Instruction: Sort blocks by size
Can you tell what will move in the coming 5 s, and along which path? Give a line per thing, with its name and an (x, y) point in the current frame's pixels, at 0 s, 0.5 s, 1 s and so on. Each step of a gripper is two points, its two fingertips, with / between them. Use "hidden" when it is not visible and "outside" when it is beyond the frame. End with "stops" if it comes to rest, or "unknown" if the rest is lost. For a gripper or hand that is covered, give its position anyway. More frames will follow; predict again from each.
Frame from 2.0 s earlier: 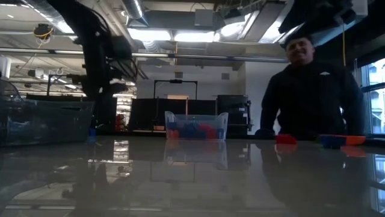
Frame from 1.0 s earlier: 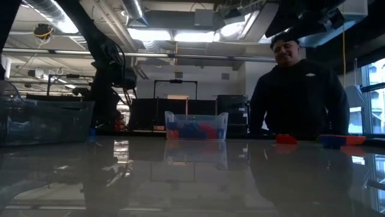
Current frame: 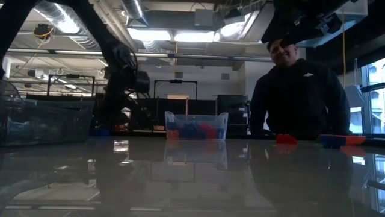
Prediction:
large blue block: (100, 132) (122, 134) (128, 134) (129, 134) (131, 132) (138, 122) (161, 74) (175, 46) (181, 35) (182, 33) (204, 13)
robot's left gripper: (105, 129)/(105, 129) (137, 126)/(137, 126) (136, 94)/(136, 95) (135, 119)/(126, 124) (131, 134)/(121, 138) (133, 125)/(129, 127) (160, 80)/(156, 78) (181, 49)/(176, 44) (187, 40)/(184, 34) (187, 38)/(184, 32) (176, 42)/(171, 33)
robot's right gripper: (263, 41)/(280, 44) (263, 42)/(281, 45) (265, 46)/(282, 49) (265, 47)/(281, 51) (266, 49)/(282, 53) (267, 53)/(282, 57) (248, 47)/(260, 49) (202, 25)/(210, 39) (179, 16)/(190, 30) (177, 22)/(181, 28) (188, 1)/(191, 8)

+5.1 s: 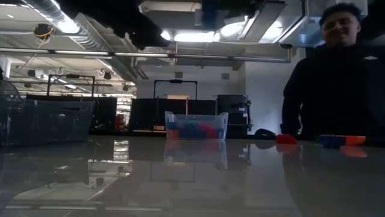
small blue block: (333, 142) (333, 142) (333, 142) (333, 142) (333, 142) (333, 142) (333, 142) (333, 142) (286, 107) (228, 64) (165, 59)
robot's left gripper: (168, 44)/(161, 35) (160, 51)/(152, 42) (164, 45)/(156, 37) (164, 45)/(156, 37) (163, 46)/(154, 39) (161, 49)/(153, 41) (159, 52)/(151, 43) (159, 52)/(151, 43) (160, 44)/(152, 35) outside outside
robot's right gripper: outside/(202, 4) outside outside outside outside (329, 80)/(350, 78) (325, 131)/(350, 126) (319, 146)/(345, 144) (322, 146)/(332, 145) (218, 75)/(223, 84) (158, 48)/(163, 56)

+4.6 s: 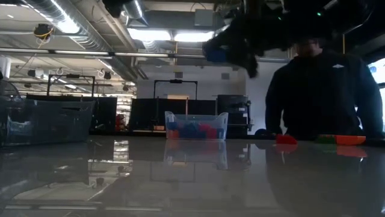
small blue block: (216, 55) (152, 60) (87, 64) (58, 85) (38, 126) (34, 134) stops
red block: (286, 139) (286, 139) (286, 139) (286, 139) (286, 139) (286, 139) (286, 139) (286, 139) (286, 139) (272, 135) (214, 109)
robot's left gripper: outside outside outside outside outside outside outside stops
robot's right gripper: (205, 51)/(208, 61) (143, 49)/(149, 57) (76, 54)/(85, 61) (64, 78)/(81, 85) (67, 76)/(92, 81) (132, 77)/(147, 78) (234, 89)/(243, 89) (284, 117)/(292, 112) (284, 137)/(293, 135) (283, 147)/(289, 145) (249, 122)/(252, 124)

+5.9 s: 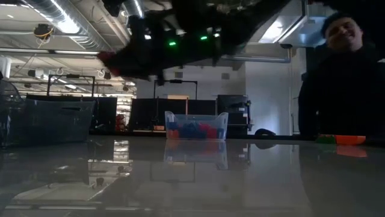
red block: (109, 63) (55, 77) (22, 123) (15, 133) stops
orange block: (350, 140) (350, 140) (350, 140) (350, 140) (350, 140) (350, 140) (350, 140) (350, 140) (352, 139) (327, 139) (293, 138)
robot's left gripper: outside outside outside (134, 11)/outside (152, 18)/(144, 5) (140, 18)/(126, 7) (128, 31)/(116, 20) stops
robot's right gripper: (110, 64)/(116, 71) (55, 71)/(67, 83) (103, 75)/(116, 84) (211, 85)/(217, 80) (202, 78)/(209, 74) (211, 68)/(219, 65) (276, 68)/(284, 64) (327, 112)/(340, 106) (336, 141)/(352, 136) (320, 144)/(334, 142) (281, 131)/(292, 136)

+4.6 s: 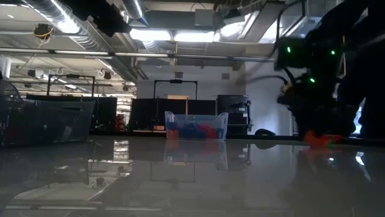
orange block: (318, 139) (286, 136) (248, 124) (186, 103) (124, 83) (81, 85) (72, 132) stops
robot's left gripper: (128, 31)/(117, 19) (135, 24)/(124, 11) (158, 37)/(151, 26) (139, 41)/(131, 28) (111, 24)/(103, 11) (91, 80)/(91, 72) (82, 78)/(81, 69) (99, 65)/(96, 54) stops
robot's right gripper: (306, 142)/(320, 141) (277, 127)/(287, 134) (247, 113)/(251, 121) (182, 83)/(186, 94) (100, 46)/(111, 57) (72, 61)/(85, 70) (96, 55)/(108, 63) (257, 61)/(267, 57) (313, 115)/(324, 108) (312, 134)/(326, 129) (316, 143)/(330, 138)

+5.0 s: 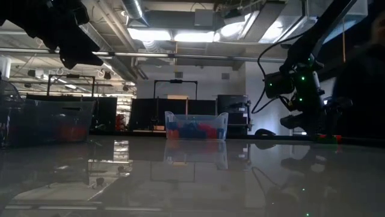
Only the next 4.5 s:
green block: (325, 139) (295, 139) (261, 140) (261, 140) (262, 140) (251, 133) (222, 114) (125, 70) (70, 88) (63, 122)
robot's left gripper: (101, 63)/(97, 52) (101, 63)/(97, 52) (101, 64)/(97, 52) (101, 64)/(98, 52) (101, 64)/(97, 52) (101, 64)/(98, 52) (105, 55)/(101, 43) (111, 31)/(106, 16) (113, 26)/(108, 10) (113, 26)/(108, 10)
robot's right gripper: (316, 143)/(330, 138) (282, 139)/(295, 137) (249, 115)/(257, 118) (251, 113)/(266, 116) (252, 139)/(268, 139) (251, 145)/(262, 144) (216, 118)/(224, 119) (119, 59)/(126, 67) (62, 75)/(73, 82) (66, 85)/(89, 95)

